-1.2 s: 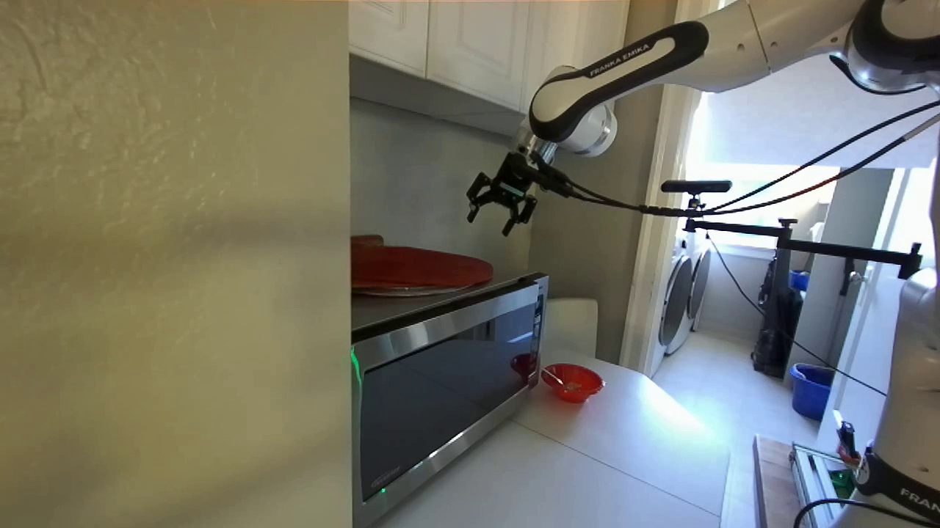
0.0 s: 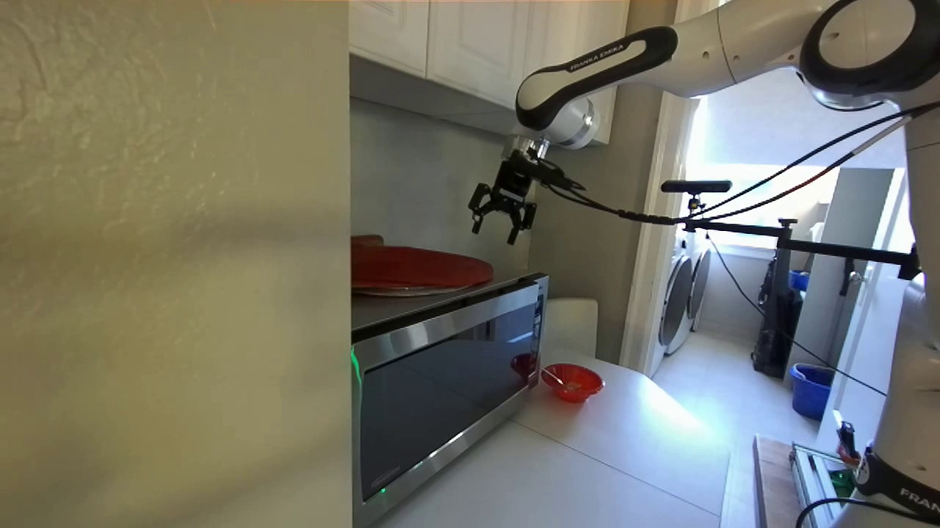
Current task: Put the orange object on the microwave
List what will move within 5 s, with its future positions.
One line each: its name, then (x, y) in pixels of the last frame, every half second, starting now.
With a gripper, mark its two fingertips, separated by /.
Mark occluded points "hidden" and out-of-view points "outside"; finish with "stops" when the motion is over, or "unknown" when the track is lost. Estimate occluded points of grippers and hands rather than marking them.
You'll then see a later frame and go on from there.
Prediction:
gripper: (510, 244)/(477, 234) (508, 246)/(475, 235) (497, 249)/(465, 224) (504, 244)/(476, 216) (491, 246)/(465, 220) (486, 248)/(464, 222) (492, 256)/(471, 231) (491, 261)/(470, 237) (487, 263)/(468, 242) (485, 266)/(467, 245) (479, 266)/(468, 253)

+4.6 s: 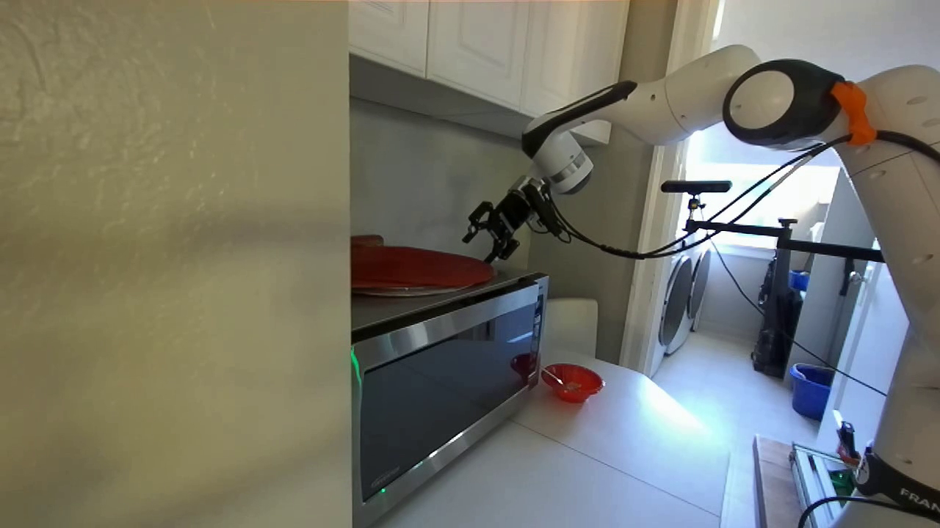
gripper: (485, 266)/(467, 245) (477, 265)/(468, 255) (471, 261)/(470, 260) (465, 253)/(464, 252) (453, 250)/(452, 249) (444, 258)/(443, 257) (441, 265)/(440, 264) (436, 269)/(432, 263) (469, 262)/(455, 247) (491, 264)/(470, 250) (494, 229)/(473, 219)

